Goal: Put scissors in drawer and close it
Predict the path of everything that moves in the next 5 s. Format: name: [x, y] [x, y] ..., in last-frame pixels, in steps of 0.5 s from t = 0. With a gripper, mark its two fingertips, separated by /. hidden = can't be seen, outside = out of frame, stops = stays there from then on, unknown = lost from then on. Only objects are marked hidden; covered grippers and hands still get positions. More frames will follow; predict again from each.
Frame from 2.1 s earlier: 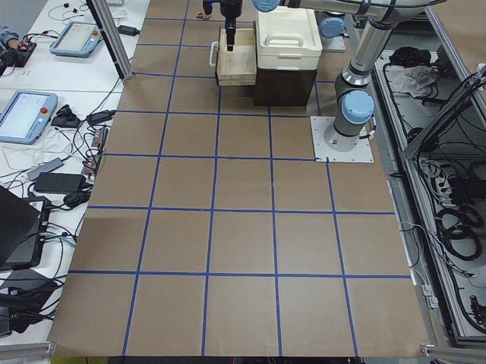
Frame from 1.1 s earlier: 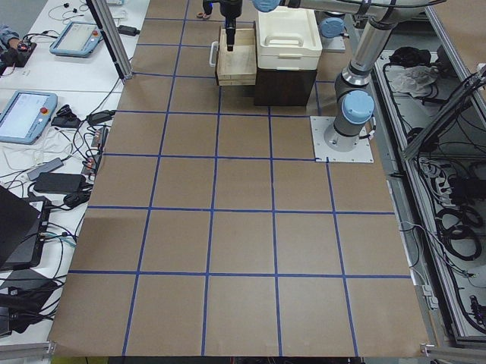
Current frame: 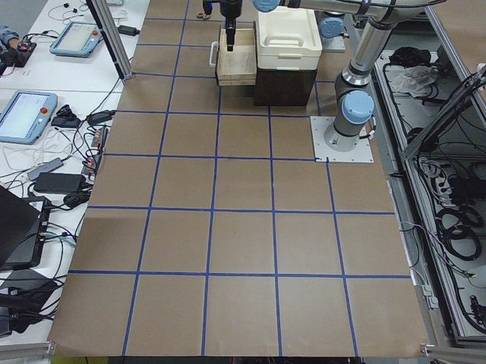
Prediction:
robot's right gripper: outside outside outside outside outside outside outside [215, 4]/[201, 4] [215, 7]/[201, 7] stops

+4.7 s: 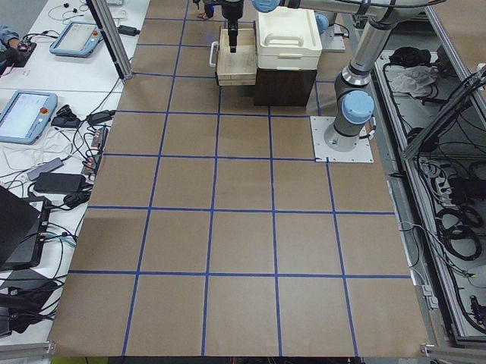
orange-handled scissors: [204, 13] [204, 13] [204, 11] [205, 9] [205, 8] hidden hidden [216, 7] [226, 25] [235, 42] [237, 51]
robot's right gripper: [216, 7]/[203, 8] [217, 8]/[204, 9] [216, 8]/[205, 9] [212, 8]/[208, 9] [211, 2]/[207, 2] outside outside [220, 4]/[214, 4] [230, 24]/[225, 25] [240, 38]/[234, 39] [243, 46]/[238, 47]

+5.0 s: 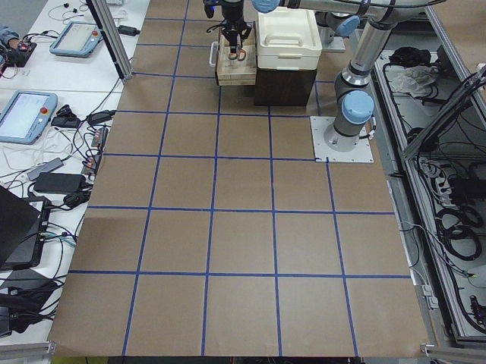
orange-handled scissors: [237, 50] [237, 56] [238, 61] [238, 61] [238, 61] [238, 61] [238, 61] hidden hidden hidden hidden
wooden drawer with white handle: [235, 56] [235, 56] [235, 56] [235, 56] [235, 56] [235, 56] [235, 56] [242, 56] [252, 56] [261, 56] [268, 56]
robot's left gripper: [233, 53]/[234, 38] [233, 53]/[233, 38] [234, 53]/[234, 38] [229, 55]/[228, 40] [207, 53]/[207, 39] [196, 55]/[196, 42] [199, 66]/[200, 54] [212, 67]/[213, 55] [219, 64]/[221, 52] [232, 65]/[234, 54] [244, 64]/[245, 52]
robot's right gripper: [243, 46]/[237, 47] [245, 48]/[236, 49] [244, 40]/[226, 36] [230, 15]/[221, 5] outside outside outside outside outside outside outside

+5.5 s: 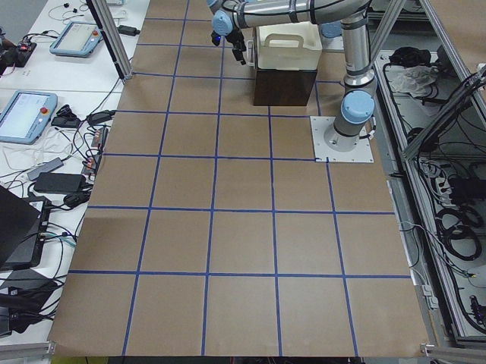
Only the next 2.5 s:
robot's left gripper: [244, 64]/[245, 51] [224, 55]/[227, 42] [219, 44]/[222, 30] [219, 50]/[221, 35] [221, 53]/[222, 38] [225, 52]/[226, 37]

